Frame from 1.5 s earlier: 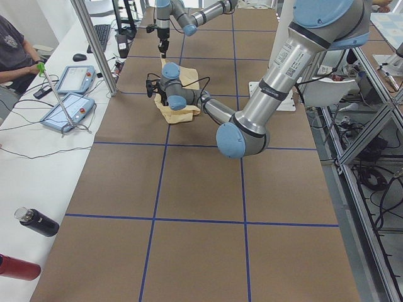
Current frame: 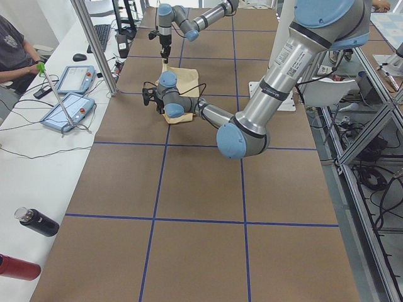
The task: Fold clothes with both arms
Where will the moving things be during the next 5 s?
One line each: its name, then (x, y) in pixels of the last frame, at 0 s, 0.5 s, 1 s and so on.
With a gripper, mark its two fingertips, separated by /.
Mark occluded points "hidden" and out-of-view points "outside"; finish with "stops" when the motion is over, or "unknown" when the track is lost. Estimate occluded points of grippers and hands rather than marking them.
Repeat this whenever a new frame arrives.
pale yellow shirt: (179, 94) (178, 95) (178, 95) (178, 95) (178, 95) (178, 95) (178, 95) (178, 95) (178, 95) (180, 94) (196, 86)
robot's left gripper: (158, 110)/(158, 110) (160, 105)/(160, 105) (161, 108)/(160, 101) (164, 111)/(161, 96) (165, 106)/(163, 91) (167, 102)/(164, 87) stops
robot's right gripper: (167, 64)/(167, 63) (167, 65)/(167, 65) (166, 65)/(168, 64) (166, 64)/(170, 60) (182, 65)/(185, 61) (191, 70)/(195, 65) (193, 74)/(197, 69) (195, 72)/(196, 71) (196, 72)/(196, 72) (202, 70)/(202, 70) (222, 62)/(222, 62)

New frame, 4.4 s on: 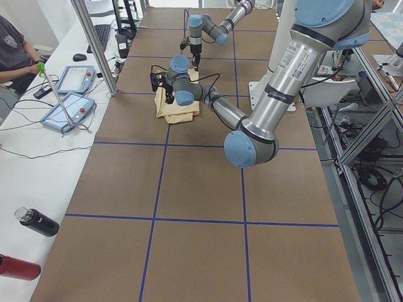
pale yellow shirt: (178, 95) (193, 88) (208, 80) (220, 75) stops
robot's left gripper: (166, 102)/(163, 87) (165, 102)/(162, 87) (164, 105)/(161, 90) (164, 105)/(161, 90) (182, 93)/(179, 78) (213, 91)/(208, 77) (217, 99)/(212, 87) (217, 101)/(213, 90) (218, 100)/(214, 90) (218, 98)/(215, 91) (214, 90)/(214, 89)
robot's right gripper: (199, 71)/(199, 71) (219, 64)/(219, 63) (243, 60)/(243, 60) (256, 63)/(257, 60) (230, 60)/(233, 56) (209, 48)/(212, 46) (203, 45)/(205, 42) stops

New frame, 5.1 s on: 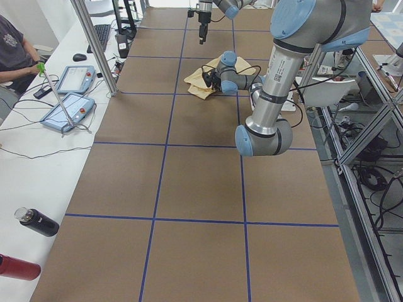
pale yellow shirt: (217, 75) (208, 82) (200, 88) (195, 89) (193, 91) stops
robot's left gripper: (211, 88)/(211, 88) (196, 90)/(196, 90) (177, 96)/(177, 96) (163, 96)/(163, 95) (158, 96)/(157, 92) (159, 97)/(157, 83) (164, 101)/(163, 87) stops
robot's right gripper: (201, 45)/(204, 43) (201, 45)/(204, 42) (201, 45)/(204, 42) (200, 45)/(203, 42) (199, 45)/(201, 43) (195, 54)/(196, 50) (197, 68)/(195, 61) (202, 70)/(201, 65) (210, 73)/(208, 69) (212, 77)/(211, 74) (215, 79)/(214, 76)

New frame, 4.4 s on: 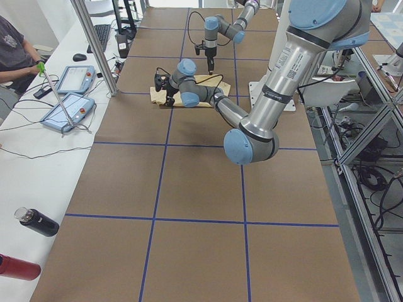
robot's left gripper: (165, 105)/(164, 90) (165, 104)/(164, 90) (165, 104)/(164, 89) (165, 104)/(164, 89) (165, 104)/(164, 89) (165, 103)/(164, 89) (166, 99)/(165, 85) (167, 93)/(167, 78) stops
robot's right gripper: (212, 77)/(211, 73) (215, 79)/(214, 76) (217, 78)/(216, 77) (218, 75)/(218, 75) (221, 71)/(221, 71) (222, 72)/(221, 69) (219, 70)/(218, 65) (211, 72)/(209, 66) (202, 76)/(200, 70) (196, 76)/(195, 71) (197, 77)/(196, 74)

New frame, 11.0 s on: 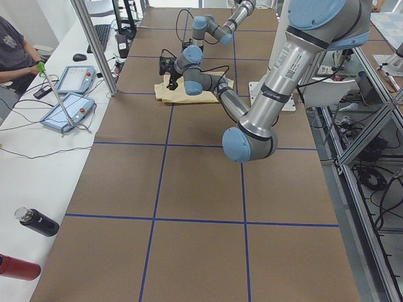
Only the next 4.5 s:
robot's left gripper: (168, 87)/(168, 72) (168, 88)/(168, 72) (168, 87)/(168, 72) (168, 87)/(168, 72) (168, 87)/(168, 72) (168, 87)/(168, 72) (168, 87)/(168, 72) (168, 87)/(168, 72) (169, 86)/(168, 71) (189, 87)/(187, 72)
robot's right gripper: (196, 73)/(195, 70) (192, 73)/(189, 66) (183, 74)/(181, 67) (180, 77)/(179, 74) (180, 77)/(179, 75) (180, 76)/(180, 76) (178, 73)/(178, 73) (178, 71)/(178, 70) (177, 71)/(176, 66) (180, 64)/(181, 60)

